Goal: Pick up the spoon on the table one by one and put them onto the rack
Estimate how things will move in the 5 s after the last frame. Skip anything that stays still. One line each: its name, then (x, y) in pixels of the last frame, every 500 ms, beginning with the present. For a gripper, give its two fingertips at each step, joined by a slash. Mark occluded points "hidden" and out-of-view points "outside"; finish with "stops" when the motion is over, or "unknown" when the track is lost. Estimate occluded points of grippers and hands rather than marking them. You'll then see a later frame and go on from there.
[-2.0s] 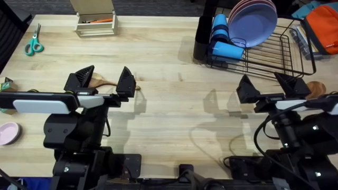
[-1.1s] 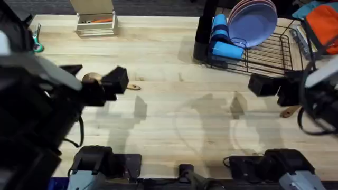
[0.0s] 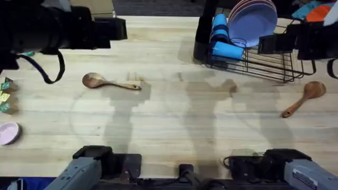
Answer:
light wooden spoon: (109, 82) (109, 82) (109, 82) (109, 82) (109, 82) (109, 82) (109, 82) (109, 82) (111, 81) (113, 80) (140, 38)
robot's left gripper: (80, 30)/(116, 30) (87, 46)/(120, 41) (83, 62)/(107, 41) (78, 75)/(99, 53) (86, 77)/(105, 57) (96, 86)/(112, 68) (100, 93)/(115, 76) (107, 87)/(114, 79) (110, 82)/(110, 82) (114, 81)/(114, 81) (133, 35)/(133, 35)

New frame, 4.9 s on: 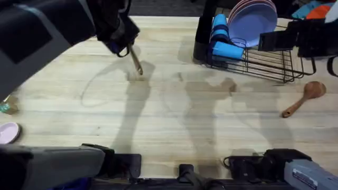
light wooden spoon: (128, 46) (188, 4) (204, 2) (205, 5) (206, 8) (206, 11) (204, 11) stops
robot's left gripper: (128, 42)/(128, 42) outside outside outside (209, 6)/(210, 6) (207, 11)/(209, 11) (197, 11)/(218, 12) (174, 15)/(202, 17) (136, 26)/(167, 27) (132, 29)/(163, 31) (132, 29)/(163, 31)
robot's right gripper: (263, 40)/(297, 39) (263, 40)/(297, 39) (263, 42)/(297, 40) (263, 39)/(298, 38) (264, 38)/(298, 36) (264, 38)/(298, 36) (264, 38)/(298, 36) (263, 40)/(297, 39) (260, 67)/(292, 66) (262, 66)/(296, 67) (312, 64)/outside

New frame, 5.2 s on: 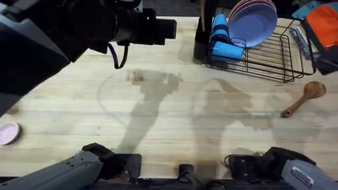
dark wooden spoon: (305, 98) (305, 98) (305, 98) (305, 98) (305, 98) (305, 98) (305, 98) (305, 98) (305, 102) (305, 106) (320, 101)
robot's right gripper: (331, 69)/outside outside outside (324, 88)/outside (308, 89)/(333, 109) (298, 91)/(321, 110) (294, 90)/(315, 109) (295, 92)/(310, 106) (304, 101)/(304, 101) (303, 105)/(303, 105) (324, 98)/(325, 98)

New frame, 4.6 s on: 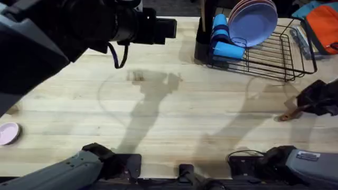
dark wooden spoon: (305, 107) (324, 100) (312, 73) (292, 43) (273, 12) (250, 12) (227, 13) (214, 14) (208, 16) (200, 16) (200, 16)
robot's right gripper: (305, 106)/(305, 106) (328, 96)/(328, 96) outside (325, 14)/(325, 14) outside outside outside (216, 7)/(216, 7) (209, 17)/(210, 17) (197, 18)/(223, 15) (200, 25)/(227, 18)

